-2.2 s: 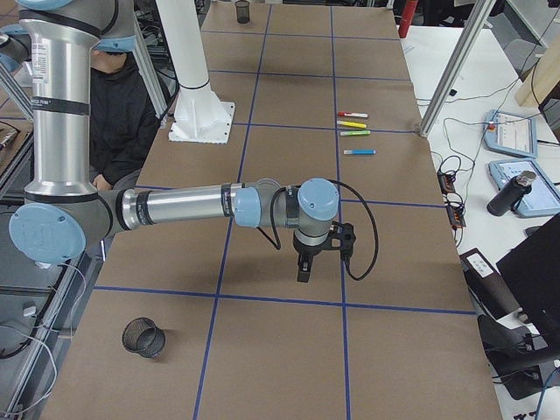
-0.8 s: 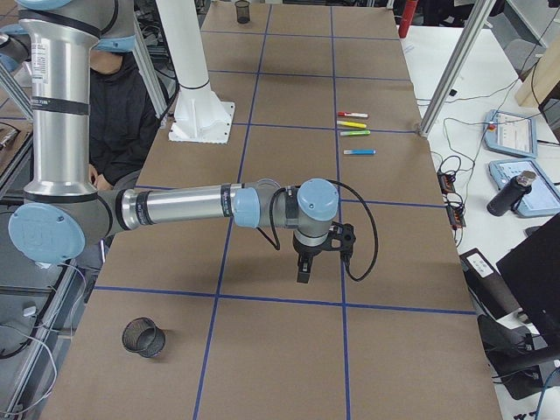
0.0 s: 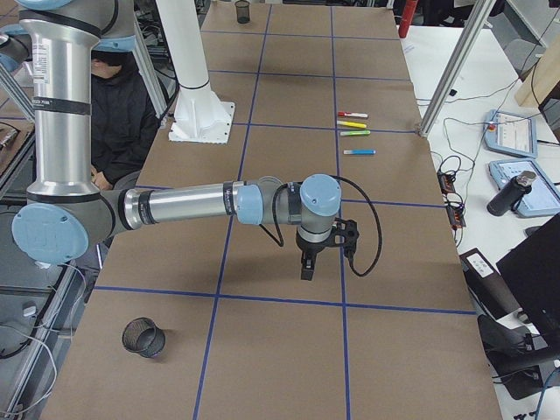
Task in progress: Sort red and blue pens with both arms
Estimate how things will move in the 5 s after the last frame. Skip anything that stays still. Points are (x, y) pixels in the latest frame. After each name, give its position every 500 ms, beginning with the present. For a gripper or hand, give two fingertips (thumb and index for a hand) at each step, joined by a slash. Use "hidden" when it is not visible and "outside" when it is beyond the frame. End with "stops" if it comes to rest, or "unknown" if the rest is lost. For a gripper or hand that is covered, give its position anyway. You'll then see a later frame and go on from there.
hand on the left: (95, 176)/(93, 184) outside outside outside outside outside outside outside (88, 183)/(83, 192) stops
robot's left gripper: outside outside outside (335, 4)/(334, 13) (345, 41)/(345, 50) (352, 73)/(353, 83) (350, 94)/(351, 104) (347, 105)/(348, 115) (346, 109)/(346, 117) (345, 113)/(345, 118) (344, 114)/(344, 119)
robot's right gripper: (309, 245)/(306, 274) (312, 244)/(310, 273) (317, 243)/(315, 272) (318, 240)/(316, 269) (319, 237)/(317, 266) (320, 232)/(320, 261) (325, 225)/(325, 254) (348, 189)/(348, 214) (356, 163)/(356, 186) (358, 159)/(358, 182) (358, 158)/(358, 180)

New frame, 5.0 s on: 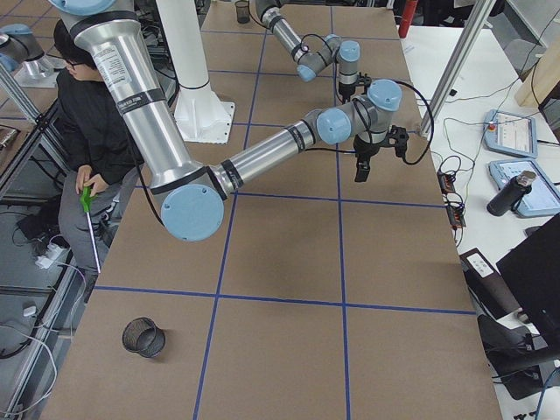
red pen: hidden hidden hidden (362, 72) (360, 41) (359, 14) (357, 12) stops
robot's left gripper: (344, 114)/(344, 119) (345, 115)/(345, 117) (351, 100)/(351, 103) (354, 69)/(355, 71) (356, 34)/(357, 36) (350, 18)/(351, 20) (348, 15)/(349, 16) stops
robot's right gripper: (358, 158)/(358, 180) (358, 157)/(358, 180) (365, 152)/(365, 174) (374, 146)/(375, 167) (369, 144)/(369, 162) (356, 145)/(356, 160) (352, 143)/(353, 157) (349, 148)/(352, 160) (349, 149)/(352, 160) (348, 152)/(351, 159) (349, 154)/(350, 157)

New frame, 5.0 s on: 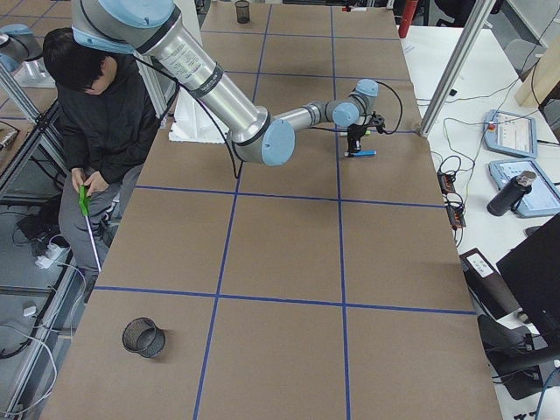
blue pen: (361, 153) (368, 152) (377, 161) (383, 187) (378, 211) (369, 228) (357, 235) (352, 237) (348, 241) (342, 245) (334, 250)
robot's left gripper: (345, 13)/(346, 15) (343, 7)/(343, 8) outside outside outside outside outside outside outside outside outside
robot's right gripper: (349, 154)/(350, 157) (356, 147)/(357, 149) (364, 163)/(365, 165) (371, 185)/(374, 188) (368, 210)/(371, 213) (358, 229)/(360, 232) (343, 235)/(345, 238) (337, 236)/(339, 240) (333, 238)/(334, 242) (328, 242)/(329, 246) (318, 248)/(319, 253)

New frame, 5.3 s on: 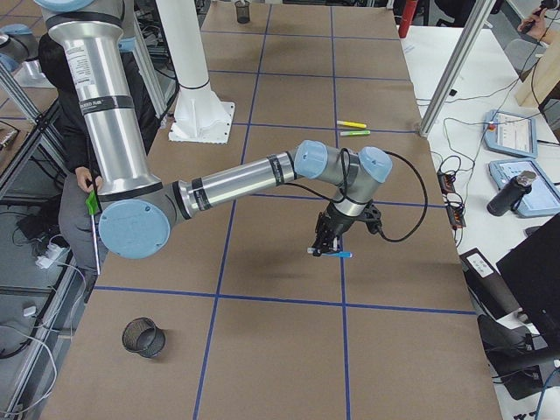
blue pen: (330, 253) (320, 262) (306, 273) (265, 296) (227, 308) (191, 308) (155, 307) (135, 309) (129, 314) hidden hidden
robot's right gripper: (314, 251)/(315, 255) (308, 258)/(309, 263) (291, 270)/(292, 275) (252, 291)/(252, 298) (205, 309)/(204, 316) (162, 304)/(159, 311) (134, 298)/(130, 305) (125, 302)/(121, 308) (123, 304)/(119, 310) stops

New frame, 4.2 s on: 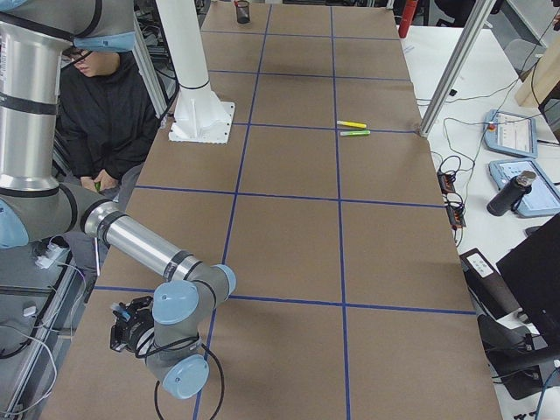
blue pen: (127, 316) hidden hidden hidden hidden (141, 334) stops
robot's left gripper: outside outside outside outside outside outside outside outside outside/(319, 3) outside/(324, 0) outside
robot's right gripper: (122, 304)/(118, 310) (121, 305)/(116, 310) (127, 304)/(116, 317) (149, 309)/(124, 340) (193, 325)/(170, 357) (247, 336)/(230, 371) (294, 324)/(282, 358) (316, 302)/(308, 336) (336, 283)/(330, 316) (340, 276)/(334, 308) (341, 271)/(336, 303)

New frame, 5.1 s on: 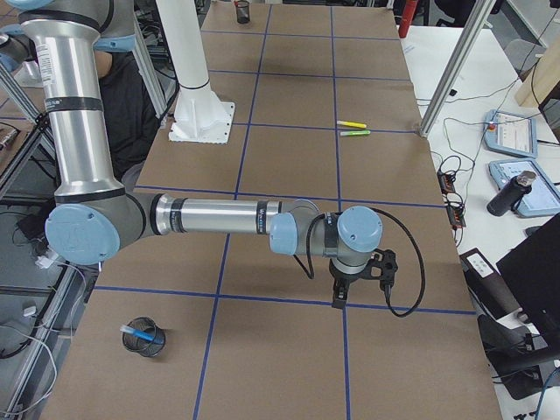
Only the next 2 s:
robot's right gripper: (342, 269)/(337, 301) (338, 269)/(333, 300) (330, 272)/(324, 304) (316, 273)/(310, 305) (316, 273)/(310, 304)

